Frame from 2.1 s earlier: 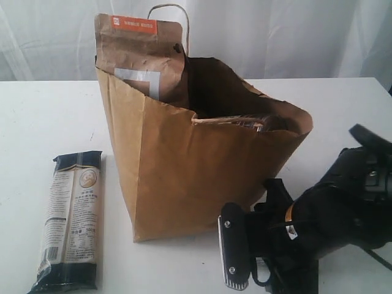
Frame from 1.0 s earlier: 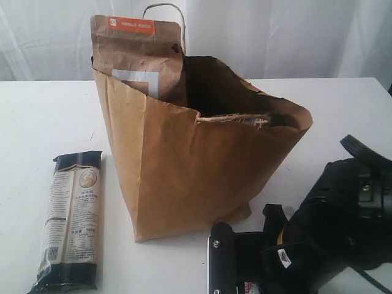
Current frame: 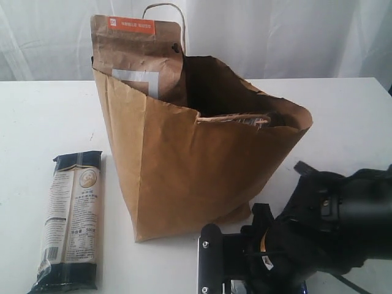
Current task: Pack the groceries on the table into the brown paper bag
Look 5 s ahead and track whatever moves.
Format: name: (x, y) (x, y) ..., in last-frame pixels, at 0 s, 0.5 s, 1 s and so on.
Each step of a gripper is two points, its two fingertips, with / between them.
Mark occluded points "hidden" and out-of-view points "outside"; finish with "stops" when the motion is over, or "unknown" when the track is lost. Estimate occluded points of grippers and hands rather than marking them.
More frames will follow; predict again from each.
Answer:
white and blue carton: (268, 284) (261, 222) (290, 109) (264, 37) (218, 38) (196, 64) (190, 101) (179, 108) stops
robot's right gripper: outside/(251, 258) (224, 256)/(241, 224) (253, 123)/(285, 87) (249, 15)/outside (183, 45)/(212, 24) (173, 80)/(199, 61) (164, 76)/(205, 49) (176, 55)/(220, 25) (239, 23)/outside outside (363, 206)/outside

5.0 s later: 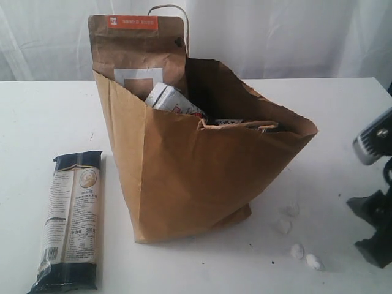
small white candy: (290, 209) (290, 209) hidden hidden hidden hidden (317, 104) (235, 74) hidden hidden hidden
robot's right gripper: (363, 206)/outside (328, 215)/(365, 192) (290, 212)/(318, 206) (285, 214)/(300, 211) (305, 203)/(311, 202) (348, 169)/(355, 169) (361, 65)/(367, 63) (243, 82)/(247, 79) (211, 94)/(248, 70) (318, 78)/(361, 52) outside

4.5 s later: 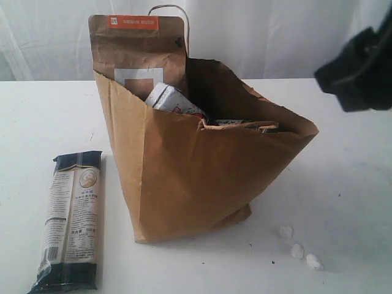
small white candy: (285, 232) hidden hidden hidden hidden hidden hidden (269, 50) (231, 94) hidden hidden
robot's right gripper: (318, 78)/(361, 52) outside (279, 246)/(303, 222) (271, 246)/(295, 226) (278, 238)/(283, 234) (294, 215)/(298, 213) (334, 169)/(339, 167) (293, 62)/(297, 60) (207, 88)/(231, 74) (258, 37)/(303, 11) outside

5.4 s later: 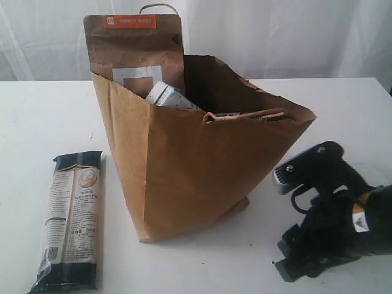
robot's right gripper: (288, 249)/(320, 223) (276, 260)/(305, 239) (290, 250)/(295, 247) (325, 191)/(329, 189) (341, 55)/(346, 53) (215, 66)/(223, 62) (216, 49)/(254, 28) outside (369, 254)/outside (307, 259)/(342, 244) (299, 274)/(328, 262)

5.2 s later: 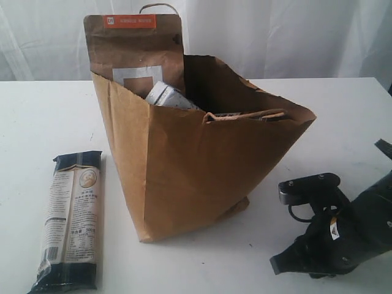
small white candy: hidden (333, 203) (310, 78) (253, 75) hidden hidden hidden hidden hidden hidden hidden
robot's right gripper: (301, 268)/(320, 261) (333, 212)/(337, 211) (343, 50)/(348, 49) (234, 69)/(238, 67) (209, 72)/(243, 55) (293, 44)/(298, 42) (333, 127)/(333, 127) (325, 195)/(325, 195) (367, 230)/(367, 230) (368, 233)/(369, 233) (368, 233)/(369, 233)

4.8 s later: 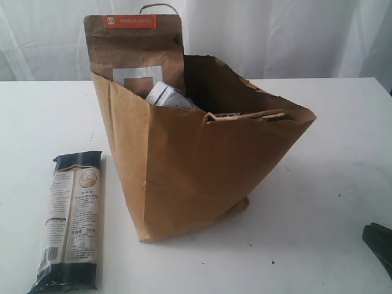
blue and white noodle packet: (72, 222) (72, 222) (72, 222) (72, 222) (72, 222) (71, 222) (69, 222) (68, 223) (62, 238) (50, 253) (54, 262)
robot's left gripper: outside outside (16, 155)/(19, 154) (54, 194)/(80, 191) (67, 222)/(130, 213) (68, 232)/(130, 224) (61, 239)/(123, 232) (69, 247)/(118, 243) (61, 271)/(95, 271) outside (25, 292)/outside

